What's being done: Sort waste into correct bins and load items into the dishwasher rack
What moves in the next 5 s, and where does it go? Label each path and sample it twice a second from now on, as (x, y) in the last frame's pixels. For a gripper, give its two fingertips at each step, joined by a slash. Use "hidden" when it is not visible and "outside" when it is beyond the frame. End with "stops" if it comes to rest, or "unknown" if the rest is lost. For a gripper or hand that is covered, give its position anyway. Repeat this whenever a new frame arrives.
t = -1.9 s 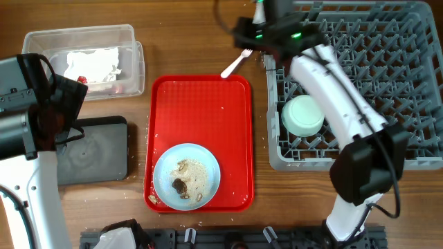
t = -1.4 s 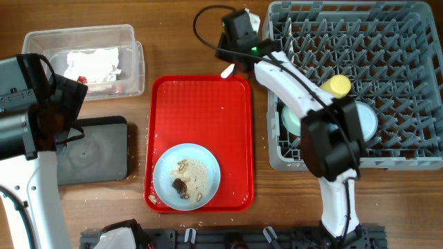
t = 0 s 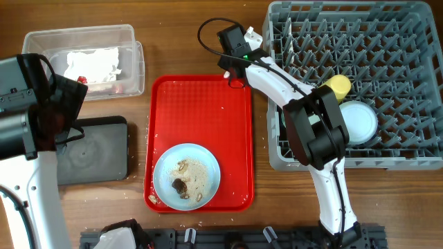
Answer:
white plastic fork: (236, 64) (262, 53) (288, 42) (314, 30) hidden hidden hidden (298, 39) stops
robot's right gripper: (234, 60)/(235, 61) (237, 59)/(237, 60) (284, 11)/(285, 11) (309, 34)/(313, 35) (292, 52)/(304, 55) (256, 54)/(268, 54) (240, 64)/(252, 64) (213, 83)/(225, 81) (186, 92)/(218, 86) (191, 84)/(226, 83) (192, 83)/(227, 83)

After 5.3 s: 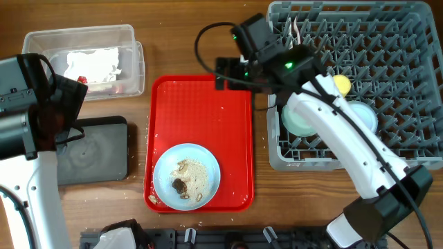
robot's left gripper: (59, 131)/(75, 90) (91, 135)/(105, 95) (159, 133)/(191, 110) (183, 140)/(208, 125) (199, 140)/(217, 131) (201, 168)/(217, 158) (206, 162)/(219, 152) (204, 165)/(216, 155) (208, 161)/(213, 157) (210, 159)/(211, 159) (208, 162)/(208, 162)
robot's right gripper: (219, 75)/(256, 76) (300, 58)/(335, 72) (318, 45)/(353, 63) stops

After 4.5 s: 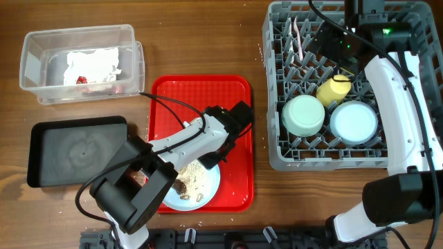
light blue plate: (186, 176) (183, 179) (180, 182) (176, 185) (173, 182) (168, 175) (158, 160) (127, 142) (104, 124) (95, 122) (86, 119)
rice and food scraps: (189, 181) (186, 183) (183, 186) (180, 189) (176, 187) (170, 180) (161, 166) (130, 149) (109, 130) (101, 138) (92, 147)
robot's left gripper: (210, 159)/(211, 159) (208, 161)/(208, 161) (206, 163)/(206, 163) (202, 165)/(202, 165) (201, 161)/(201, 160) (194, 162)/(194, 162) (187, 142)/(187, 142) (154, 121)/(154, 121) (128, 99)/(128, 99) (108, 96)/(108, 96) (88, 89)/(88, 89)

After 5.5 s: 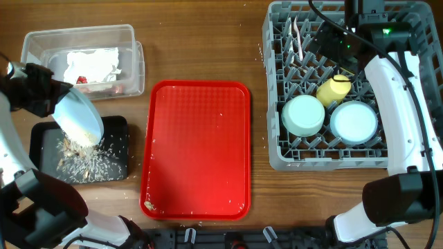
light blue plate: (78, 116) (80, 118) (82, 121) (86, 127) (89, 133) (100, 135) (126, 134) (161, 134) (190, 144) (197, 147) (197, 147)
robot's left gripper: (72, 86)/(72, 86) (63, 93)/(63, 93) (63, 100)/(63, 100) (69, 104)/(69, 104) (76, 113)/(76, 113) (74, 116)/(74, 116) (112, 118)/(112, 118) (180, 112)/(180, 112) (215, 126)/(215, 126) (213, 136)/(232, 129) (190, 124)/(208, 112)
robot's right gripper: (318, 44)/(353, 62) (319, 44)/(353, 62) (319, 44)/(353, 62) (319, 44)/(353, 62) (319, 44)/(353, 62) (319, 44)/(353, 62) (319, 44)/(353, 62) (319, 44)/(353, 62) (319, 44)/(353, 62) (309, 41)/(341, 59) (289, 49)/(319, 69)

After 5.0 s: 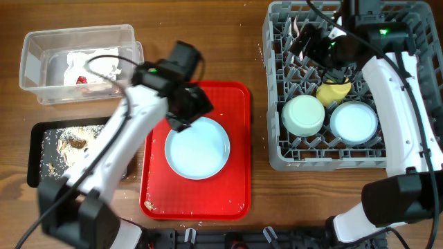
light blue plate: (197, 147) (197, 147) (197, 147) (197, 147) (203, 139) (234, 100) (264, 61) (289, 27) (291, 25) (289, 28) (289, 28)
robot's left gripper: (190, 124)/(208, 112) (122, 136)/(148, 107) (112, 137)/(135, 107) stops
robot's right gripper: (289, 49)/(319, 69) (238, 84)/(272, 87) (219, 112)/(245, 107) (213, 140)/(231, 134) (220, 143)/(226, 142) (228, 136)/(229, 136) (287, 71)/(287, 71) (341, 33)/(341, 33) (324, 35)/(324, 35) (279, 44)/(307, 46) (298, 67)/(332, 74)

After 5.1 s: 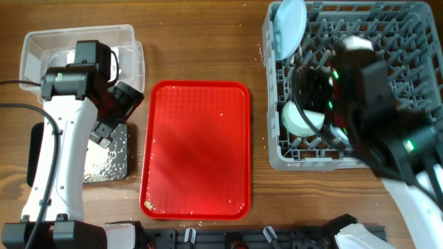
robot's right gripper: (298, 80)/(332, 87) (310, 142)/(339, 145) (300, 160)/(333, 163) (299, 164)/(333, 164) (299, 165)/(333, 163) (298, 166)/(333, 161) (292, 162)/(326, 156) (295, 164)/(330, 153) (293, 142)/(325, 135) (290, 135)/(319, 125) (301, 131)/(333, 126)

